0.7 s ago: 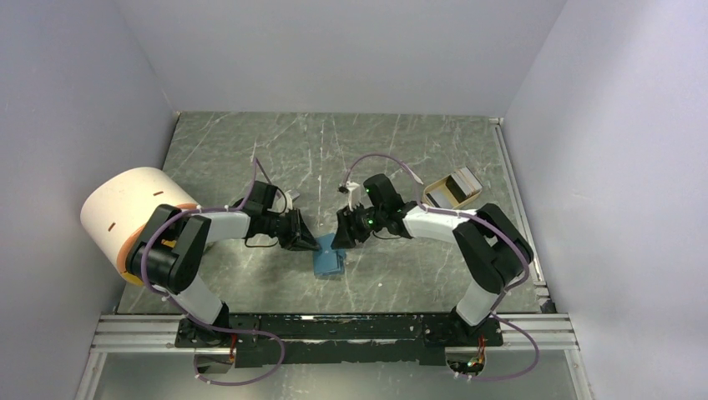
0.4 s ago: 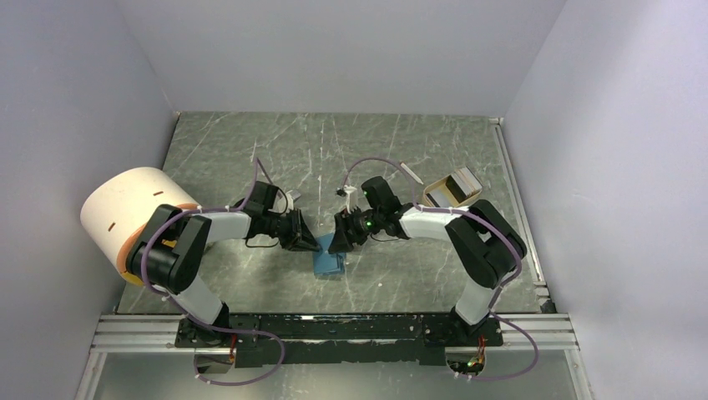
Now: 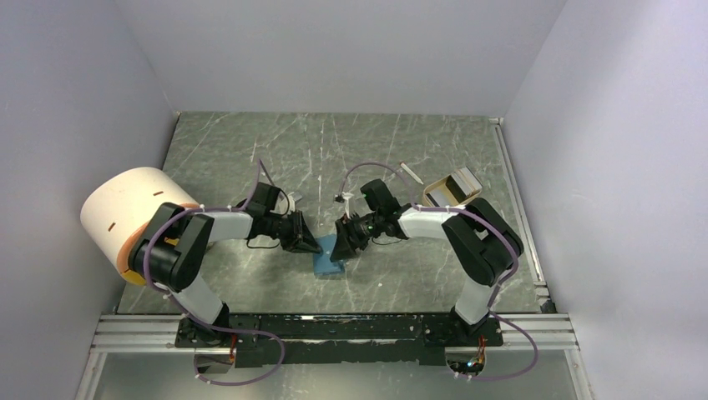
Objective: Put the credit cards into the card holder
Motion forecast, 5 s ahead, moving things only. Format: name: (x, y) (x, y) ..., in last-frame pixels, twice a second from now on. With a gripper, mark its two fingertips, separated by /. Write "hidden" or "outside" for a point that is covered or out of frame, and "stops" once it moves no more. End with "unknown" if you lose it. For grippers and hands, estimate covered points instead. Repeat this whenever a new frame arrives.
robot's right gripper: (331, 259)/(337, 253) (341, 251)/(348, 246) (343, 241)/(353, 240) (331, 251)/(343, 249) (333, 249)/(345, 248) (339, 250)/(342, 250) (338, 251)/(338, 251) (332, 249)/(332, 249) (330, 251)/(330, 251) (329, 252)/(329, 252) (322, 251)/(330, 249)

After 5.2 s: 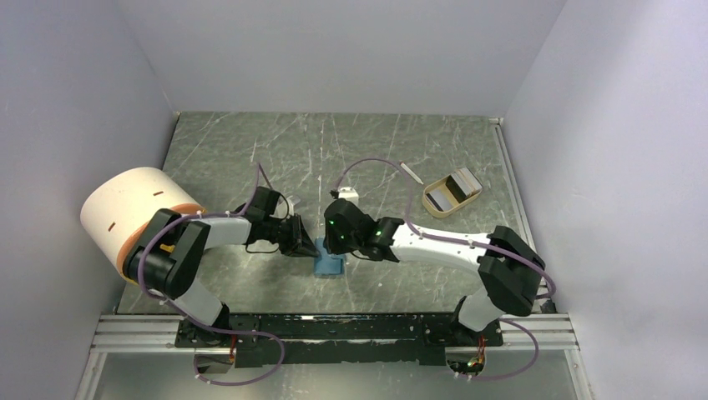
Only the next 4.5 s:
robot's left gripper: (318, 255)/(320, 254) (324, 250)/(325, 249) (326, 250)/(326, 249) (326, 250)/(326, 250) (326, 250)/(327, 250) (326, 250)/(327, 250) (326, 250)/(327, 250) (326, 250)/(327, 250) (327, 229)/(328, 228) (299, 182)/(321, 179)
robot's right gripper: (325, 244)/(331, 243) (337, 252)/(340, 252) (336, 253)/(339, 253) (335, 254)/(337, 254) (333, 253)/(336, 253) (331, 252)/(334, 252) (331, 253)/(332, 253) (330, 254)/(332, 254) (334, 246)/(343, 244) (345, 214)/(379, 211)

